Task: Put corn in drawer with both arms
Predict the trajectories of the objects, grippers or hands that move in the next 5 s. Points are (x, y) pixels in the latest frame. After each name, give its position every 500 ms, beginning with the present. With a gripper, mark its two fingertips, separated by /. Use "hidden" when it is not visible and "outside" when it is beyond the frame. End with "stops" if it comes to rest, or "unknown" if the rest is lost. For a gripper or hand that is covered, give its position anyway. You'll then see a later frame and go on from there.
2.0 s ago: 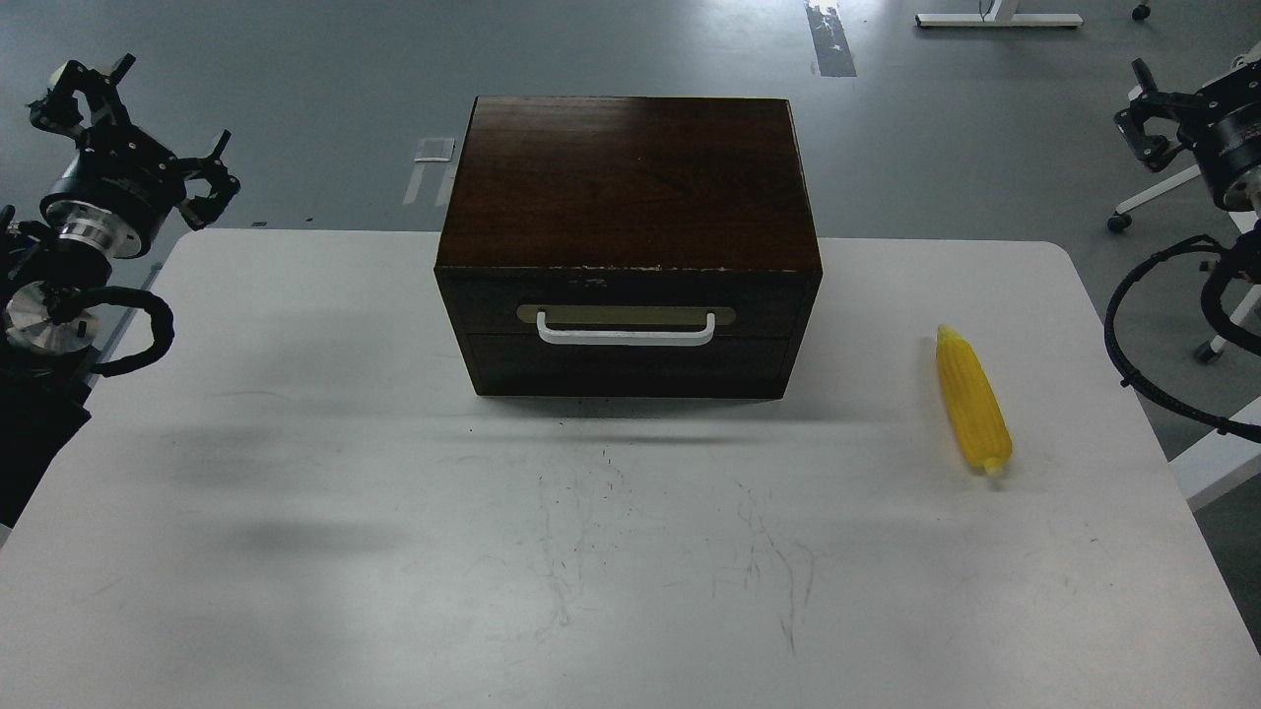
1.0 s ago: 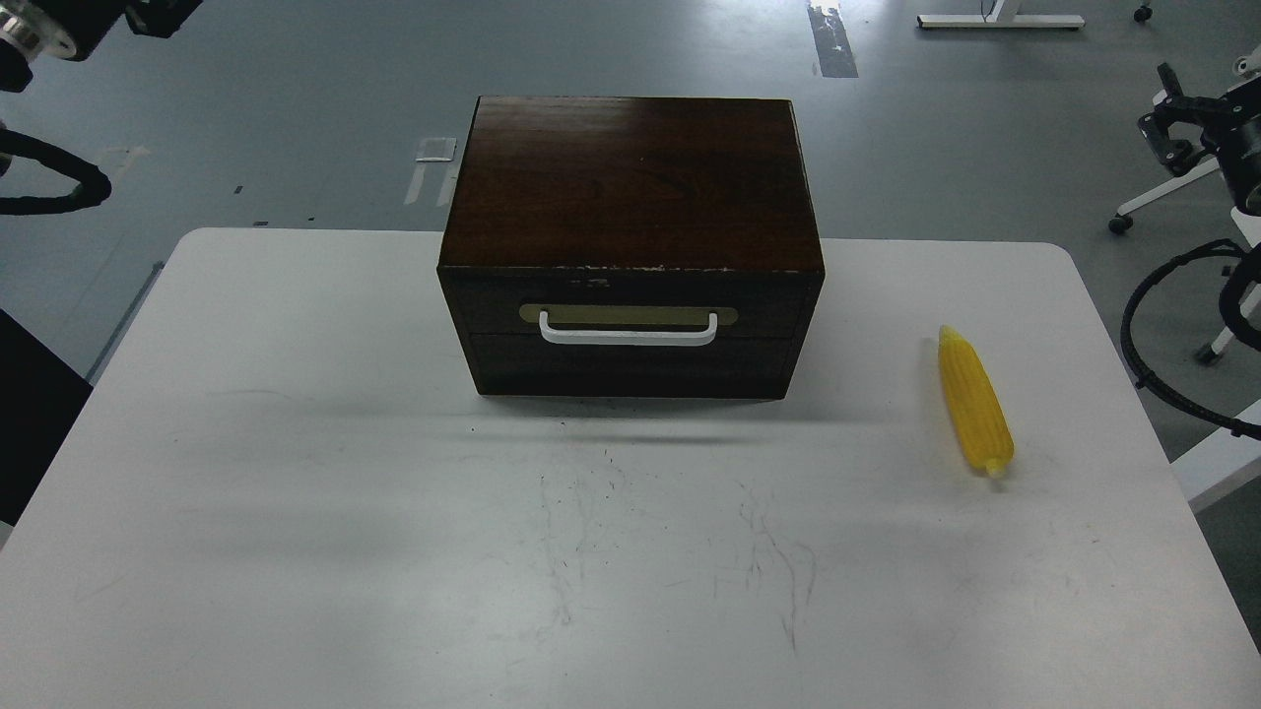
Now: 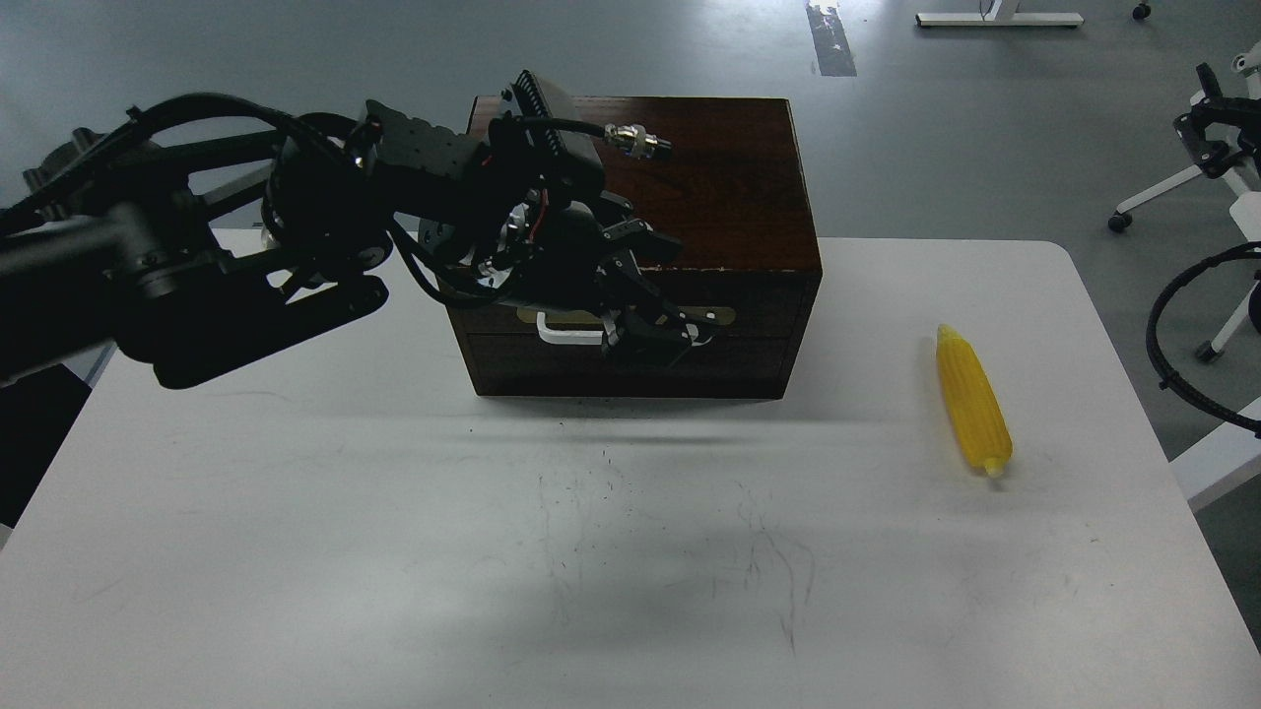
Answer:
dark wooden drawer with white handle: (627, 307) (627, 307) (627, 307) (627, 307) (627, 307) (627, 307) (627, 309) (627, 314) (627, 319) (628, 327) (627, 341)
robot's left gripper: (716, 333)/(684, 260) (660, 384)/(648, 312) (647, 403)/(636, 335) (653, 407)/(643, 338) (642, 397)/(630, 328) (633, 391)/(620, 324) (624, 401)/(612, 334) (623, 416)/(613, 350) (631, 416)/(624, 363) (637, 434)/(633, 380) (649, 463)/(648, 406)
robot's right gripper: outside/(1215, 69) outside/(1237, 70) outside/(1197, 112) outside/(1152, 147) (1217, 99)/(1110, 151) (1196, 103)/(1091, 154) (1204, 105)/(1098, 156) stops

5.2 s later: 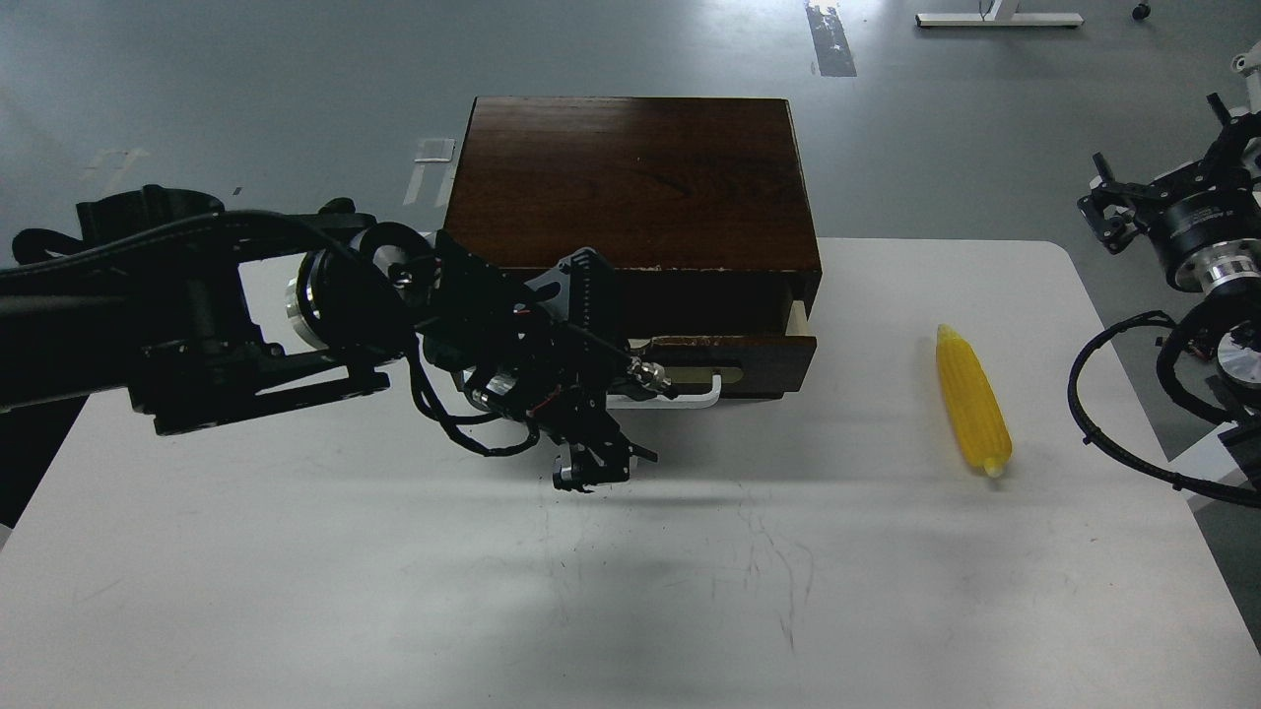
yellow corn cob: (973, 402) (973, 402) (973, 402) (973, 402) (973, 402) (973, 402) (973, 381) (963, 277) (824, 141) (638, 168) (639, 254)
robot's left gripper: (654, 466)/(654, 407) (673, 459)/(668, 364) (663, 3)/(627, 53) outside outside/(269, 37) outside/(264, 37) outside/(222, 54) outside/(157, 29) outside/(160, 41) outside/(122, 41) outside/(101, 37)
robot's right gripper: (1214, 108)/(1107, 158) (1223, 106)/(1116, 158) outside/(1187, 132) outside/(1152, 34) (953, 98)/(988, 162) (932, 370)/(1003, 375) (936, 398)/(963, 398) (958, 288)/(958, 288) (740, 64)/(740, 64) (636, 196)/(636, 196) (645, 268)/(645, 268)

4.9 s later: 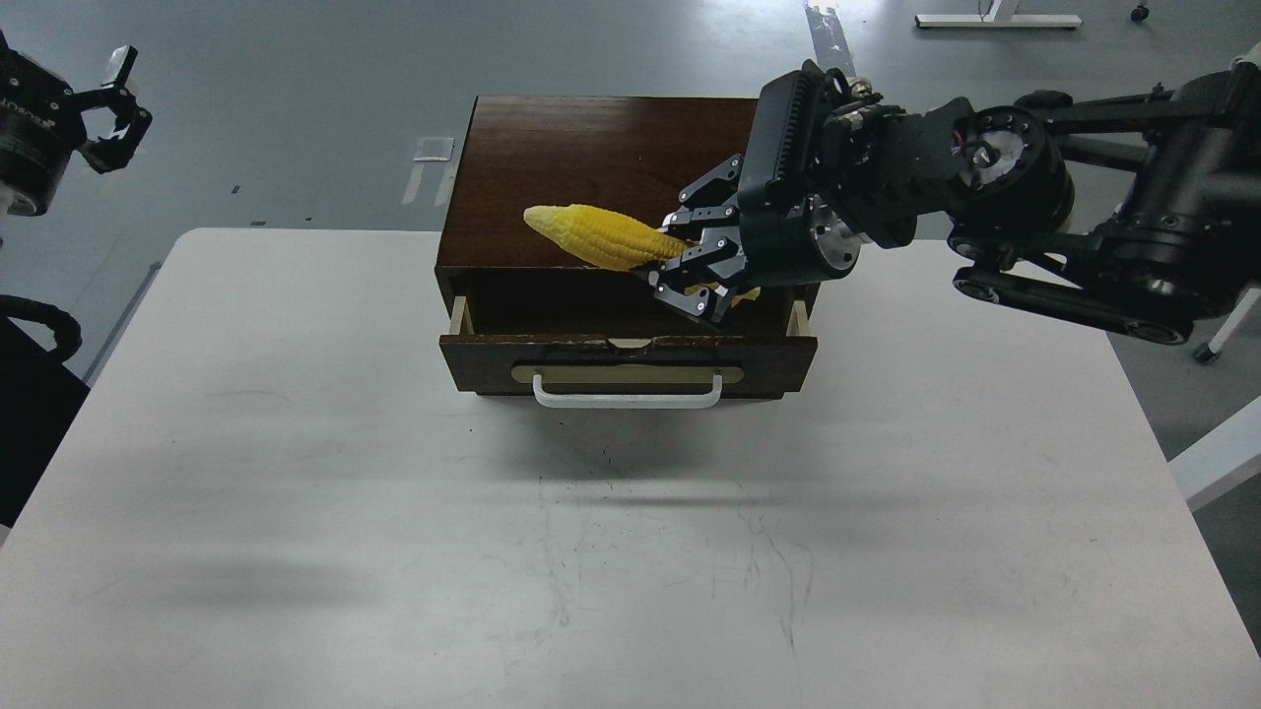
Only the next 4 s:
yellow corn cob: (638, 250) (644, 270) (646, 280) (646, 296) (630, 327) stops
robot's left gripper: outside/(106, 39) outside/(98, 34) outside/(92, 32) outside/(79, 28) outside/(72, 23) outside/(129, 44) (99, 40)/(202, 105) (148, 84)/(241, 142) (208, 87)/(296, 142)
robot's right gripper: (640, 264)/(640, 264) (646, 302)/(654, 268) (647, 320)/(660, 268) (657, 325)/(677, 257) (649, 215)/(698, 140) outside outside outside/(1159, 94) (1161, 135)/(1052, 171)

